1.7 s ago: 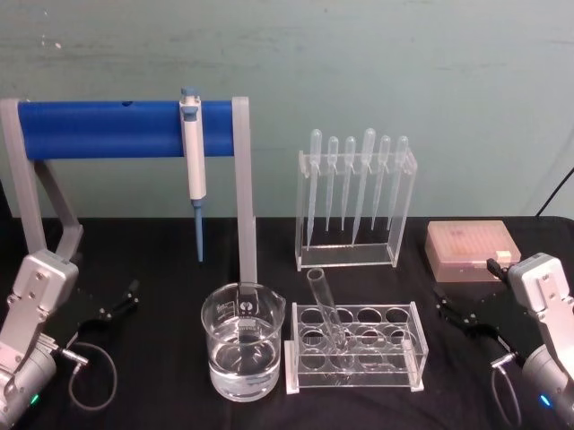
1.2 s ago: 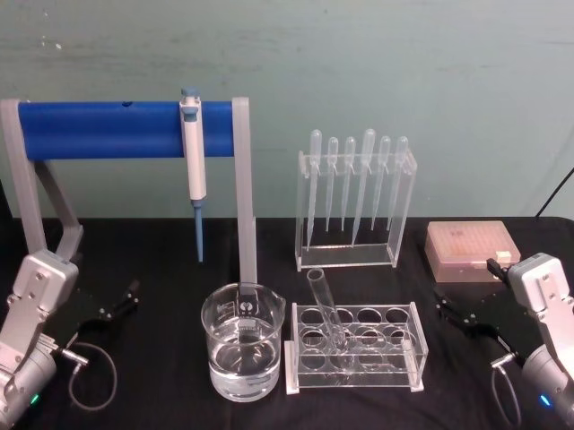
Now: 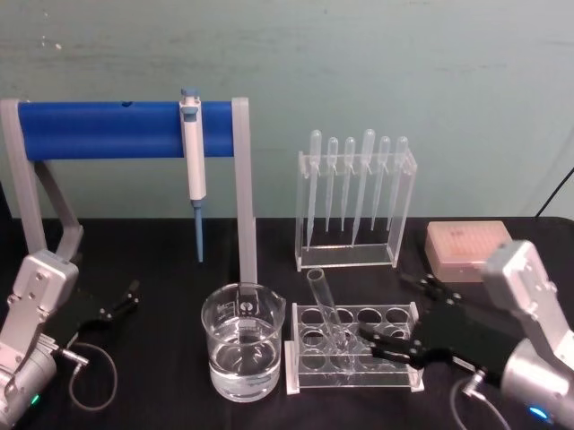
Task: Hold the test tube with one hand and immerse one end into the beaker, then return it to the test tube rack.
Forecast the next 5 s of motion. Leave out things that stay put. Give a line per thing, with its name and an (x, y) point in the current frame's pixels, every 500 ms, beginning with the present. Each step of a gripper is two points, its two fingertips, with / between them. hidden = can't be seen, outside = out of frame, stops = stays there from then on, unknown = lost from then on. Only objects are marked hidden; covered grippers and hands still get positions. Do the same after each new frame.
glass test tube: (332, 322) (332, 321) (332, 320) (334, 314) (344, 284) (354, 254) (351, 233) (297, 249) (244, 264) (244, 284) (245, 303)
right gripper: (361, 331)/(403, 279) (342, 319)/(377, 278) (323, 307)/(351, 278) (311, 290)/(333, 271) (326, 256)/(347, 240) (341, 223)/(361, 209) (342, 200)/(361, 187) (286, 216)/(305, 203) (231, 233)/(248, 219) (231, 256)/(249, 242) (232, 278)/(250, 265)

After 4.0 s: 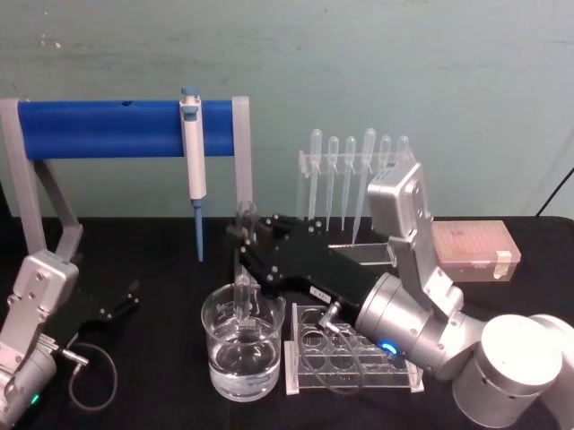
glass test tube: (244, 264) (244, 284) (245, 303) (245, 310) stops
right gripper: (231, 233)/(248, 219) (231, 256)/(249, 242) (232, 278)/(250, 265) (232, 286)/(251, 272) stops

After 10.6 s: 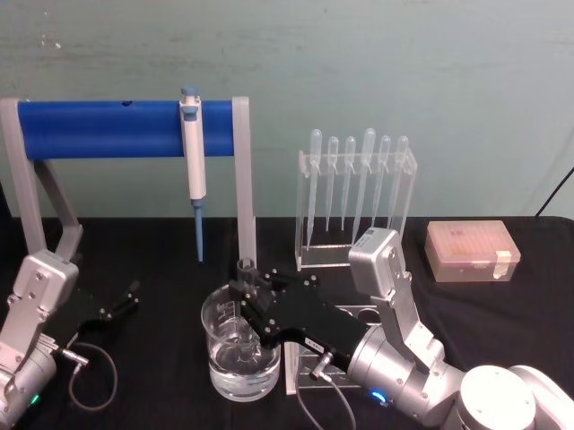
glass test tube: (246, 312) (246, 312) (246, 312) (246, 312) (246, 312) (246, 312) (246, 309) (251, 273) (278, 217) (343, 238) (352, 264)
right gripper: (232, 288)/(251, 275) (232, 288)/(251, 275) (232, 288)/(251, 275) (232, 288)/(251, 275) (232, 288)/(251, 275) (232, 288)/(251, 275) (232, 285)/(251, 271) (238, 244)/(257, 231) (267, 183)/(286, 169) (336, 204)/(354, 192) (343, 234)/(361, 221)

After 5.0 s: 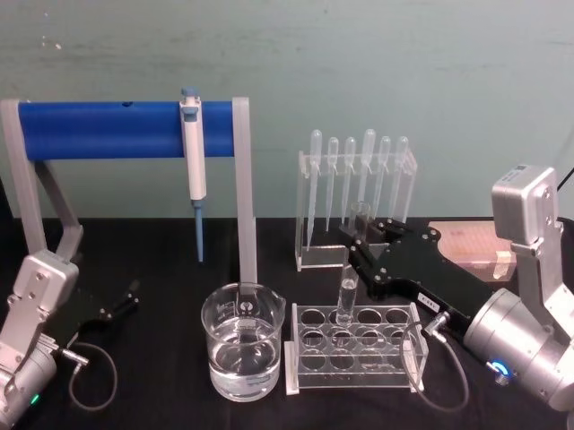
glass test tube: (352, 264) (350, 273) (349, 282) (348, 291) (348, 299) (347, 307) (343, 311) (334, 310) stops
right gripper: (343, 234)/(361, 221) (342, 244)/(360, 231) (340, 254)/(359, 242) (339, 264)/(358, 252) (338, 273)/(357, 261) (337, 281)/(356, 270) (332, 289)/(355, 273) (324, 297)/(353, 268) (376, 245)/(434, 218) (456, 270)/(521, 250) (456, 280)/(520, 254)

